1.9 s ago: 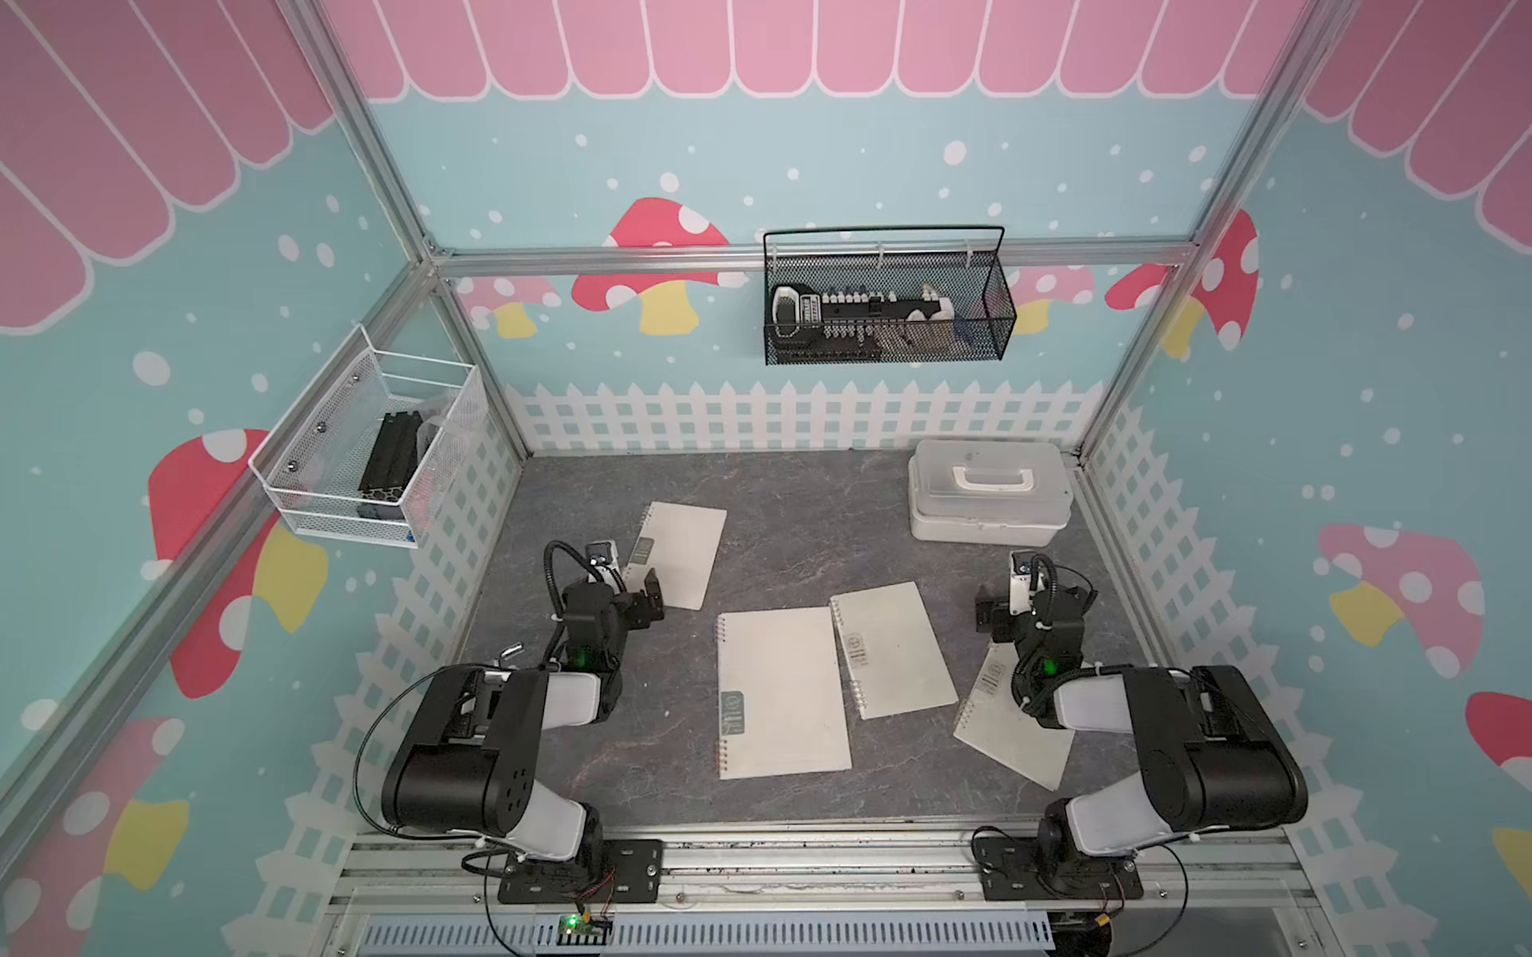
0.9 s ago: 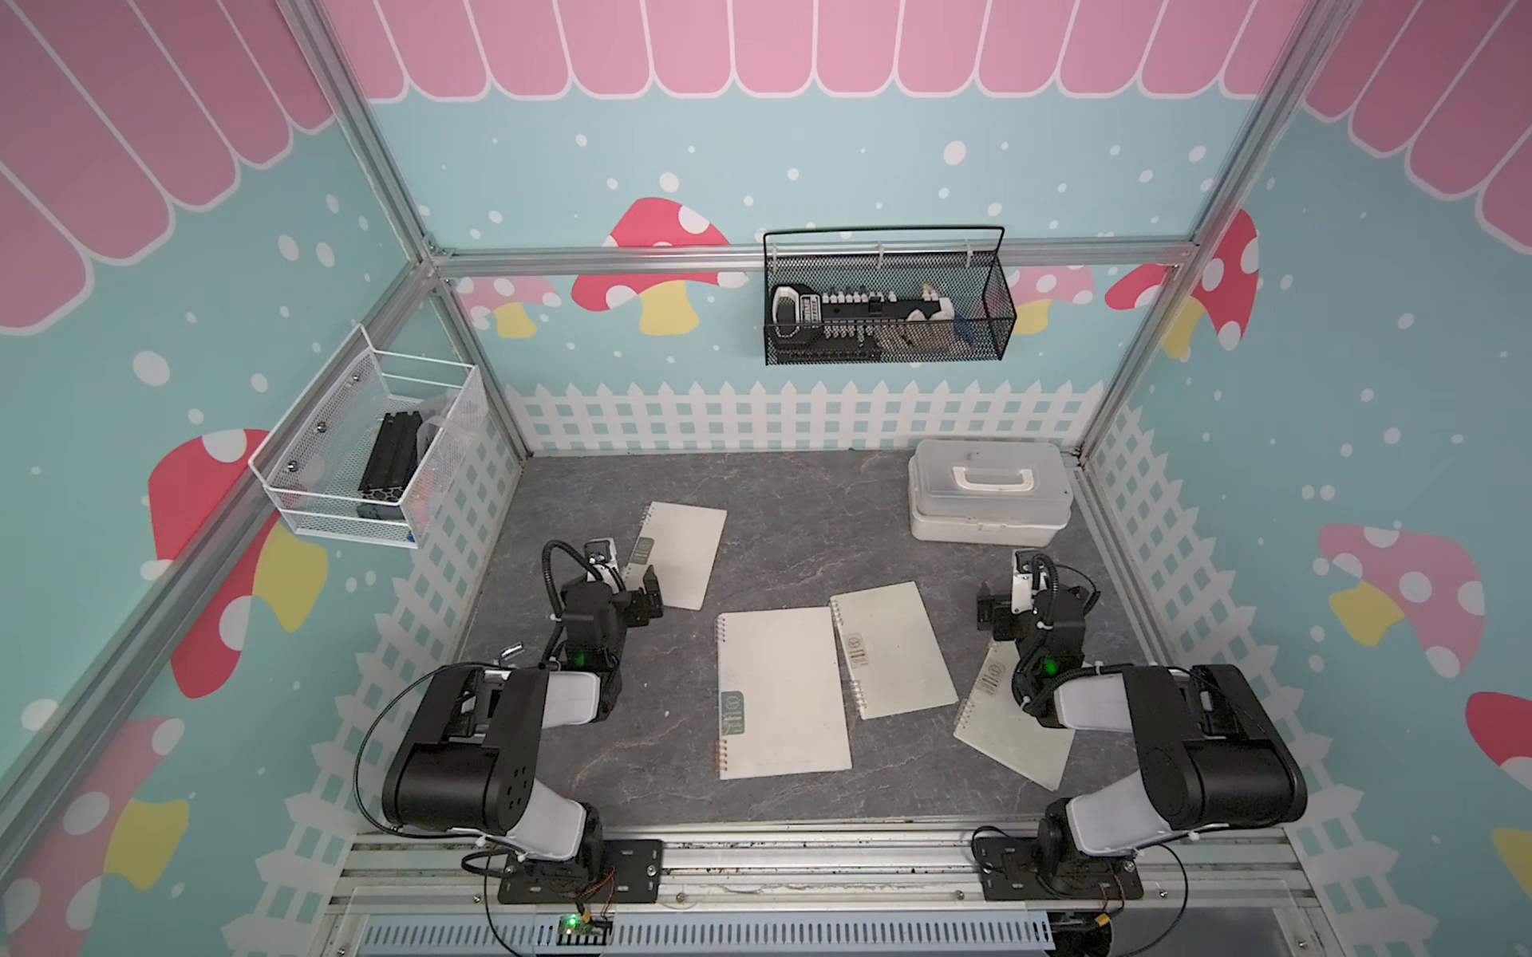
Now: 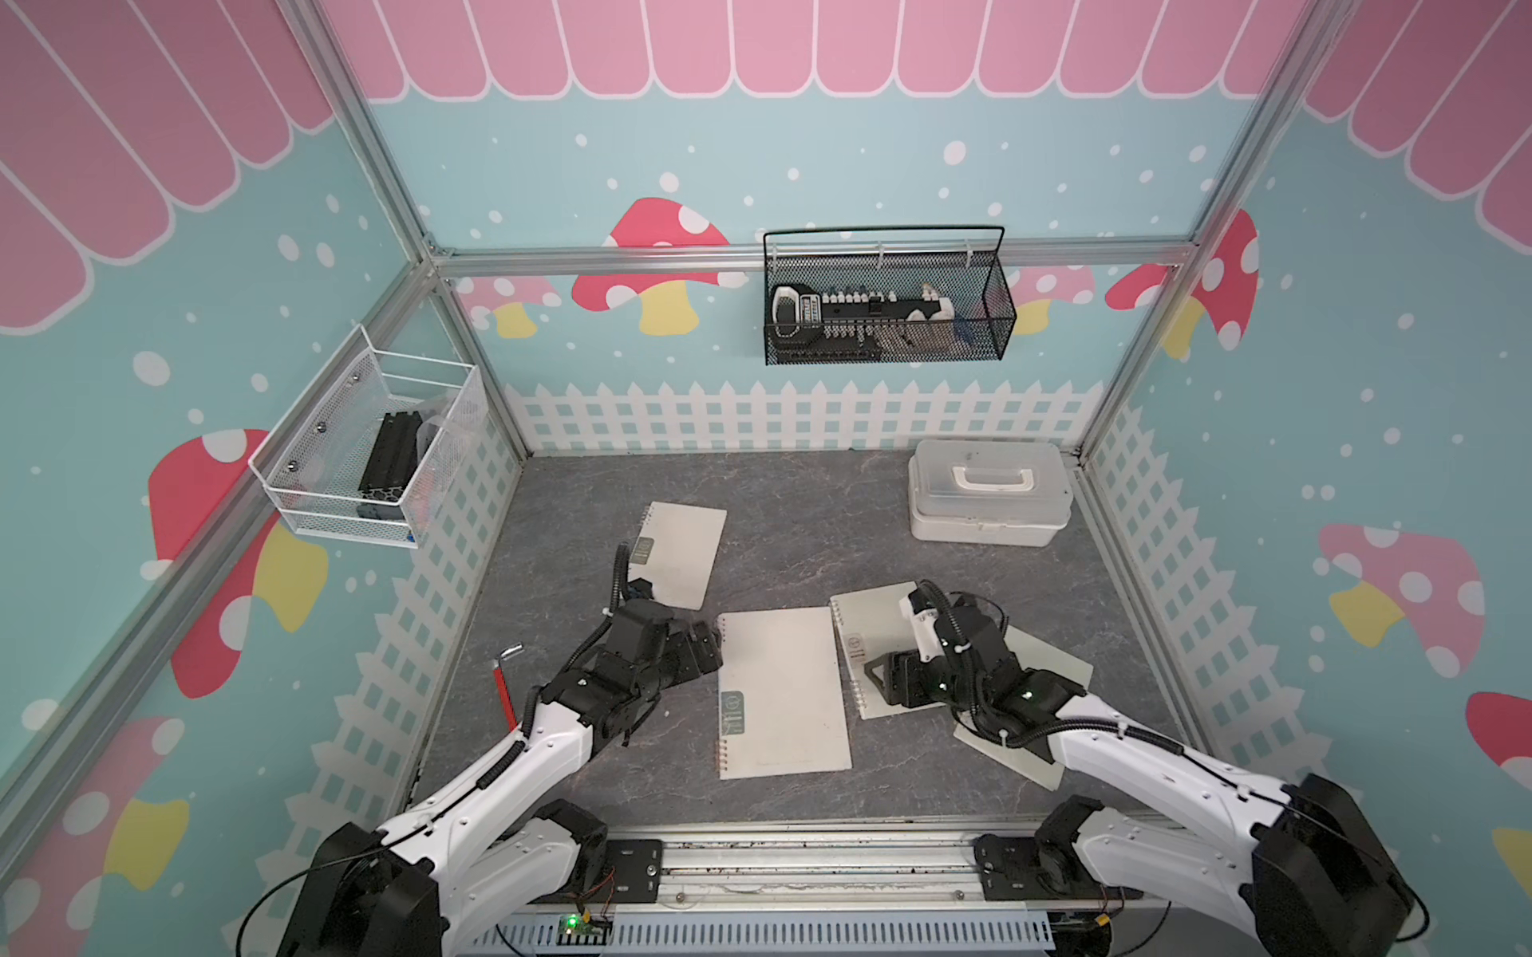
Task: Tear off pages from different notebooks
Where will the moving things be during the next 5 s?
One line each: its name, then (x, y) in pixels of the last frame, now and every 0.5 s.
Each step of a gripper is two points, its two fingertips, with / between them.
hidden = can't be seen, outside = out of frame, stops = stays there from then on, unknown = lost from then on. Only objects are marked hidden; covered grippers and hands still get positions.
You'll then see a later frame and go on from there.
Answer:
large cream spiral notebook: (783, 691) (783, 691) (768, 687) (773, 687) (773, 687) (769, 687) (768, 683) (761, 683) (751, 687) stops
pale green spiral notebook: (893, 648) (888, 651) (876, 648) (901, 629) (914, 623) stops
robot's left gripper: (665, 654)/(718, 636) (688, 674)/(739, 655) (714, 664)/(755, 648) (713, 665)/(755, 649) (701, 671)/(744, 655) (708, 673)/(749, 657) (711, 671)/(751, 655) (673, 658)/(710, 629) (656, 630)/(689, 601) (647, 644)/(669, 624) (655, 633)/(656, 632)
robot's right gripper: (866, 669)/(901, 663) (827, 692)/(851, 686) (817, 684)/(836, 680) (884, 676)/(901, 675) (850, 678)/(872, 674) (816, 680)/(828, 679) (809, 666)/(820, 664) (757, 661)/(770, 656) (676, 692)/(688, 677) (686, 715)/(701, 690) (813, 682)/(844, 670)

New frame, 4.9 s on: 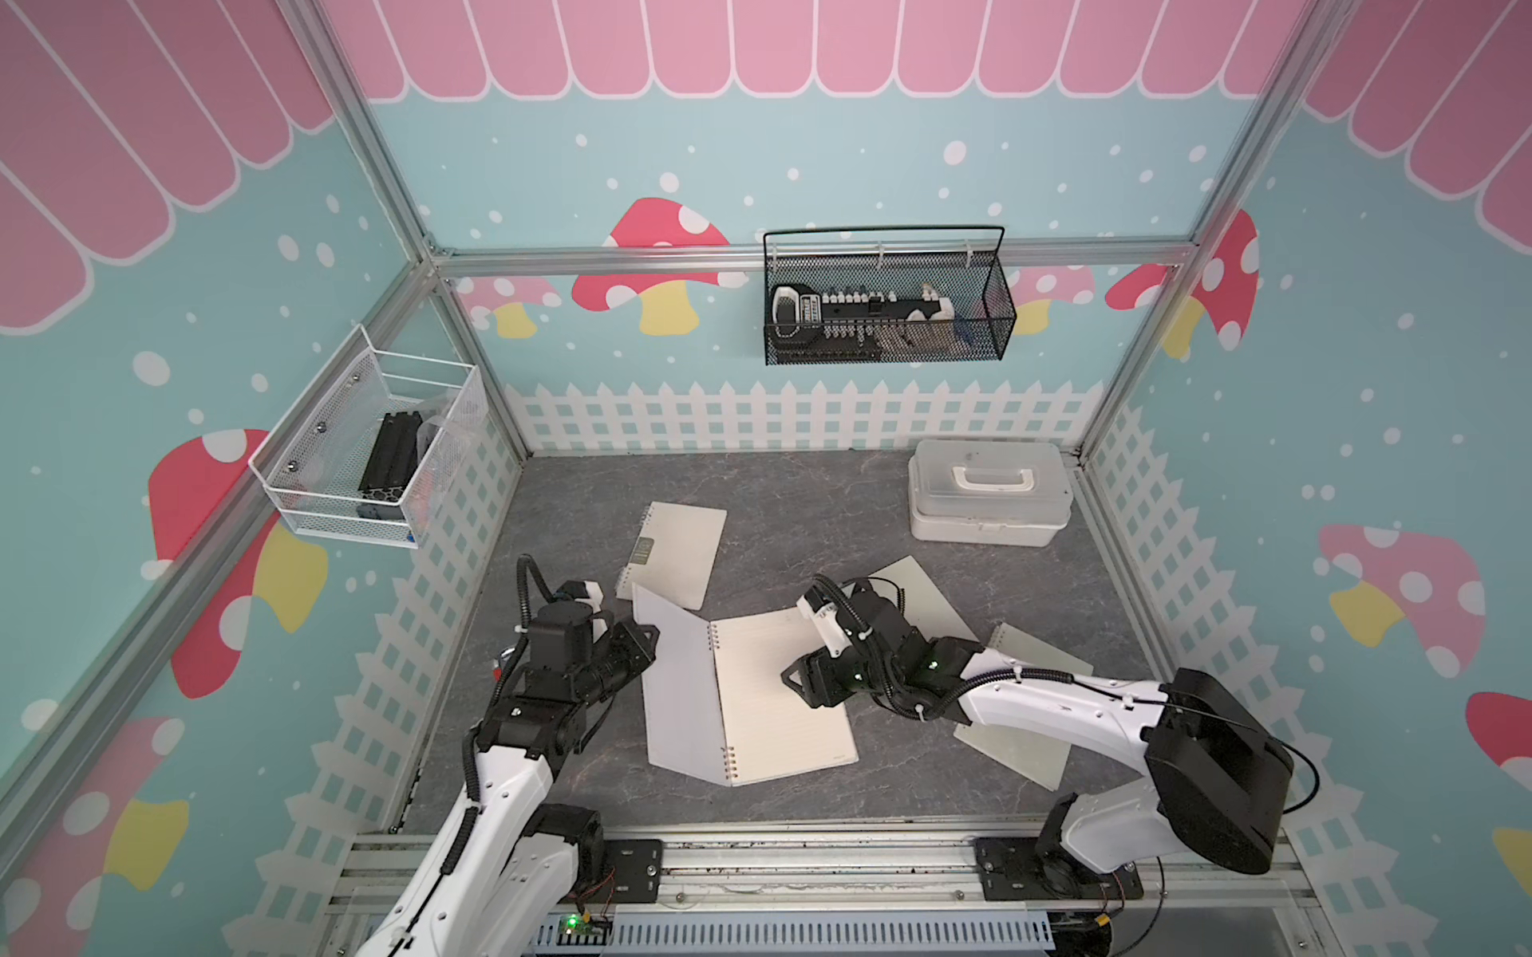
large cream spiral notebook: (742, 691) (754, 679) (754, 675) (754, 675) (754, 675) (754, 675) (752, 675) (742, 675) (706, 683) (714, 675) (732, 663)
cream notebook page: (783, 694) (802, 679) (802, 675) (802, 675) (802, 675) (802, 675) (800, 675) (783, 672) (745, 680) (758, 670) (783, 656)
robot's left gripper: (653, 633)/(656, 631) (660, 624)/(661, 624) (661, 621)/(661, 620) (661, 620)/(663, 620) (661, 621)/(662, 620) (661, 620)/(662, 620) (661, 621)/(662, 620) (622, 642)/(665, 611) (603, 640)/(651, 607) (619, 634)/(662, 605) (628, 638)/(679, 608)
robot's right gripper: (785, 677)/(815, 661) (831, 676)/(856, 668) (832, 668)/(854, 661) (830, 669)/(856, 661) (828, 670)/(855, 662) (832, 672)/(854, 666) (829, 670)/(850, 663) (798, 660)/(817, 652) (781, 668)/(790, 664) (789, 661)/(789, 661) (824, 644)/(824, 644)

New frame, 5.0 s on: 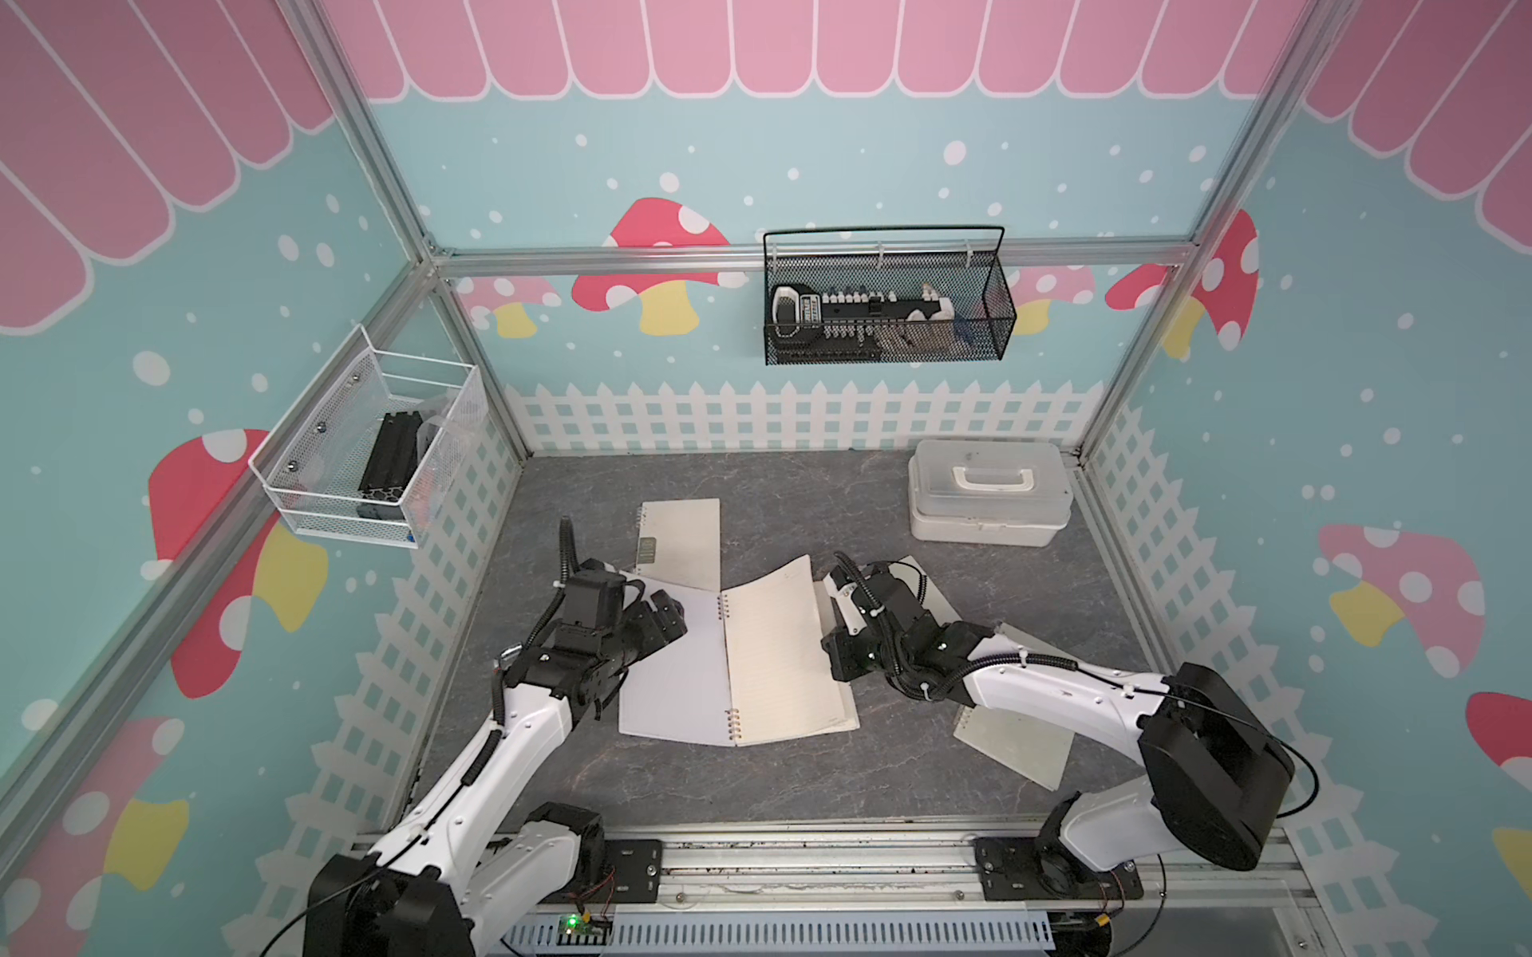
large cream spiral notebook: (732, 663) (717, 671) (702, 680) (689, 687) (688, 690) (699, 689) (725, 670) (720, 670) (700, 673) stops
cream notebook page: (783, 656) (770, 665) (757, 674) (746, 682) (742, 684) (740, 679) (762, 660) (765, 662) (757, 668) (748, 667) (738, 668)
robot's left gripper: (628, 638)/(679, 608) (631, 619)/(683, 591) (749, 611)/(785, 590) (758, 603)/(800, 596) (752, 627)/(792, 626) (773, 616)/(774, 616) (792, 603)/(793, 602) (793, 612)/(796, 611) (781, 625)/(796, 617) (787, 616)/(788, 616) (781, 609)/(782, 609)
robot's right gripper: (824, 644)/(824, 644) (812, 646)/(813, 645) (786, 655)/(786, 655) (788, 656)/(789, 656) (786, 659)/(786, 659) (796, 660)/(807, 654) (785, 669)/(805, 659) (786, 666)/(804, 658) (797, 677)/(817, 670) (800, 679)/(820, 671) (790, 667)/(810, 659)

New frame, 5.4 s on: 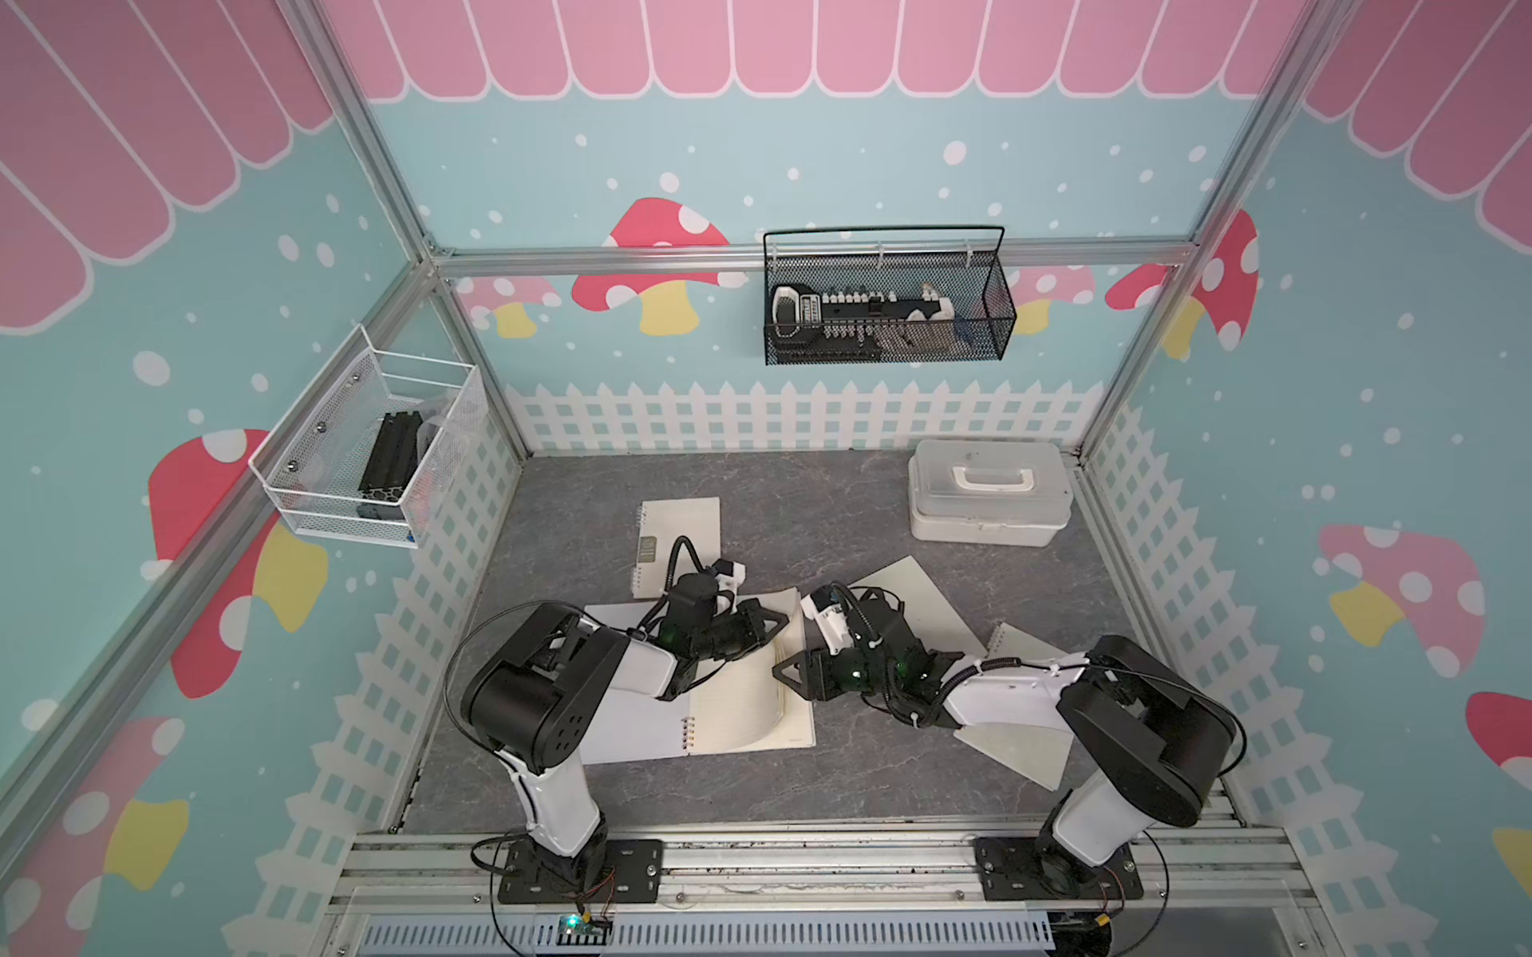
robot's left gripper: (786, 621)/(787, 620) (789, 620)/(790, 619) (785, 624)/(788, 622) (776, 616)/(777, 616) (696, 607)/(710, 599) (658, 653)/(678, 637) (666, 650)/(685, 635) (674, 656)/(691, 642) (685, 668)/(702, 654) (687, 670)/(704, 656) (667, 662)/(692, 641)
robot's right gripper: (775, 670)/(794, 664) (776, 668)/(792, 664) (786, 673)/(797, 671) (783, 668)/(800, 664) (764, 669)/(782, 664) (750, 658)/(768, 656) (747, 641)/(766, 644) (766, 627)/(788, 635) (762, 630)/(786, 639) (759, 618)/(782, 624) (769, 635)/(773, 636)

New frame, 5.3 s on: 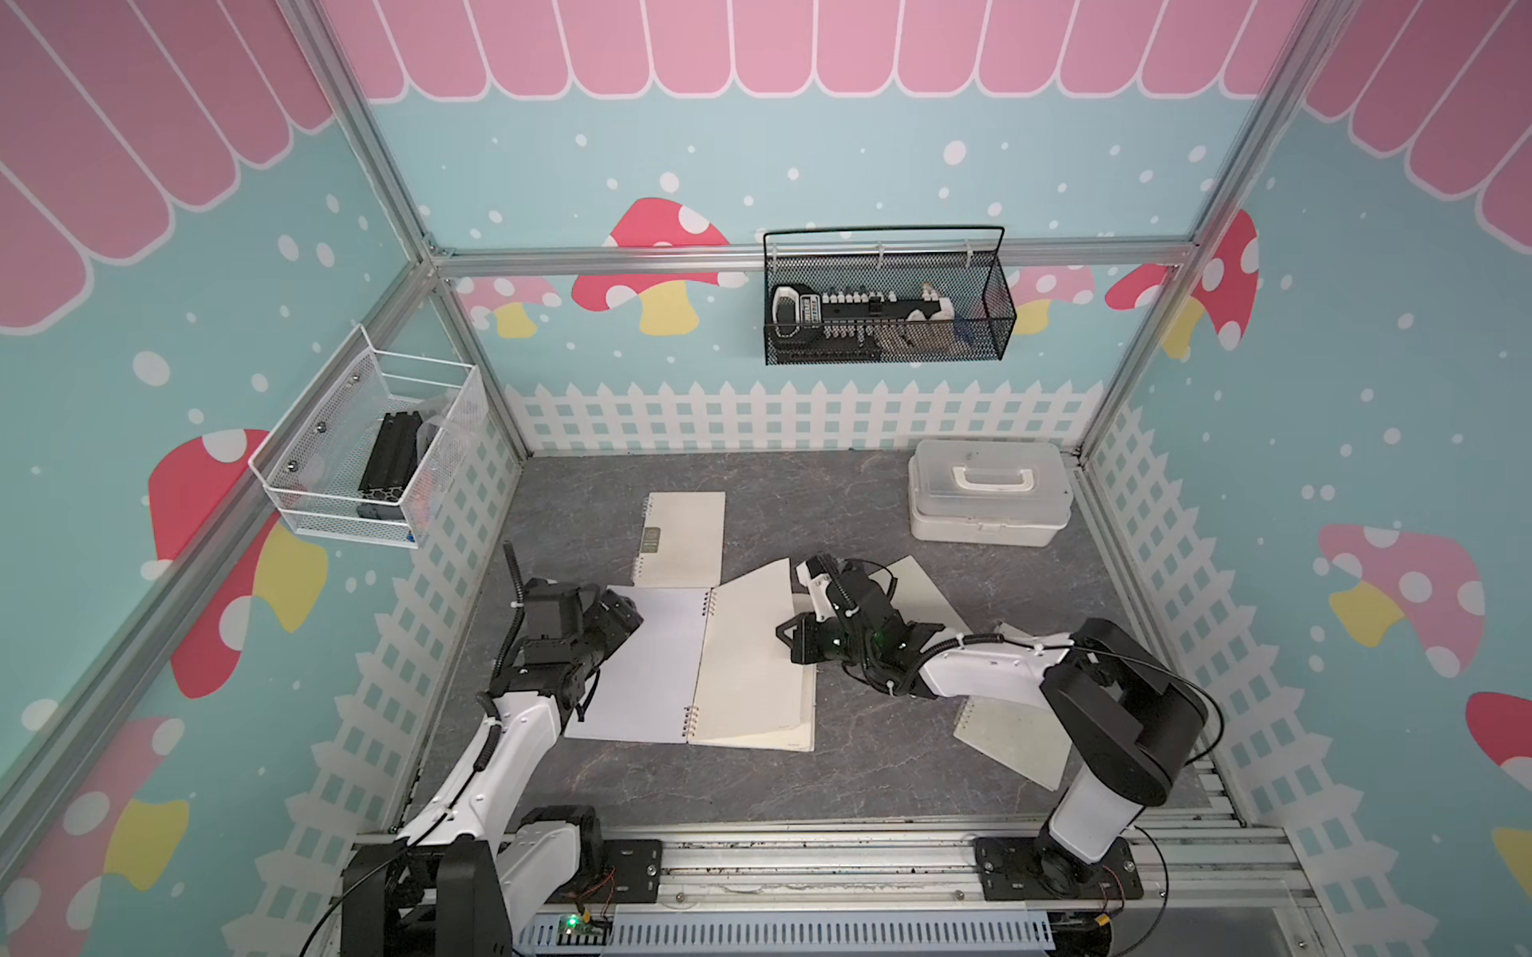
large cream spiral notebook: (699, 663) (740, 660) (753, 654) (761, 657) (772, 662) (783, 667) (800, 664) (812, 659) (807, 656) stops
cream notebook page: (752, 653) (788, 644) (798, 637) (803, 639) (810, 642) (817, 645) (830, 643) stops
pale green spiral notebook: (917, 622) (917, 620) (917, 620) (918, 619) (923, 617) (928, 615) (938, 610) stops
robot's left gripper: (590, 644)/(629, 604) (599, 656)/(634, 615) (633, 630)/(659, 593) (672, 618)/(698, 586) (674, 599)/(707, 574) (682, 607)/(705, 588) (698, 619)/(710, 598) (715, 612)/(719, 593) (708, 599)/(711, 596) (705, 599)/(706, 598) (704, 582)/(704, 581)
robot's right gripper: (779, 629)/(779, 629) (779, 610)/(780, 610) (787, 596)/(787, 596) (797, 603)/(798, 603) (801, 614)/(801, 614) (805, 610)/(805, 610) (819, 604)/(819, 604) (821, 605)/(822, 604) (824, 604)/(825, 603) (822, 622)/(846, 617) (831, 609)/(832, 609)

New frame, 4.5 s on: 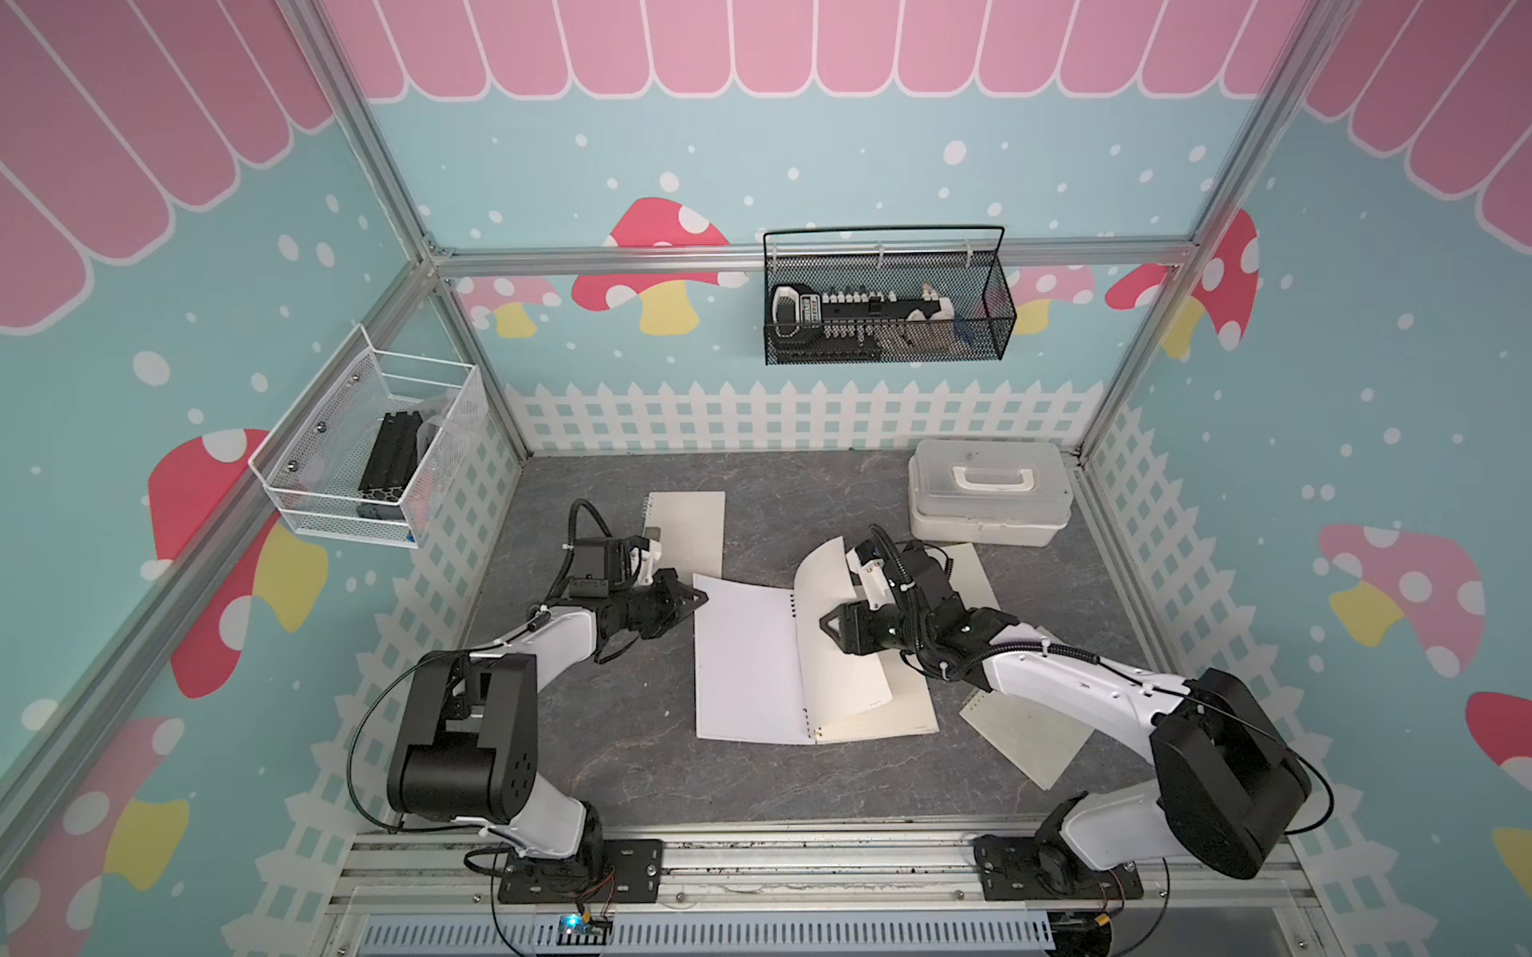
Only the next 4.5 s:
large cream spiral notebook: (807, 658) (800, 651) (740, 678) (740, 673) (741, 674) (732, 669) (729, 656) (717, 656) (704, 668) (701, 670)
cream notebook page: (840, 639) (835, 636) (779, 672) (772, 672) (758, 674) (723, 697) (756, 738) (782, 753) (807, 676) (828, 648)
robot's left gripper: (705, 598)/(706, 598) (703, 581)/(704, 580) (685, 581)/(686, 581) (663, 586)/(664, 585) (661, 579)/(661, 578) (658, 577)/(658, 576) (653, 577)/(653, 576) (628, 583)/(629, 582) (596, 591)/(596, 590) (576, 586)/(577, 585)
robot's right gripper: (822, 623)/(846, 618) (831, 610)/(831, 609) (761, 671)/(762, 671) (759, 688)/(759, 687) (765, 620)/(788, 604) (788, 585)/(789, 585) (725, 629)/(725, 628) (727, 707)/(727, 706) (796, 738)/(796, 737) (806, 593)/(807, 593)

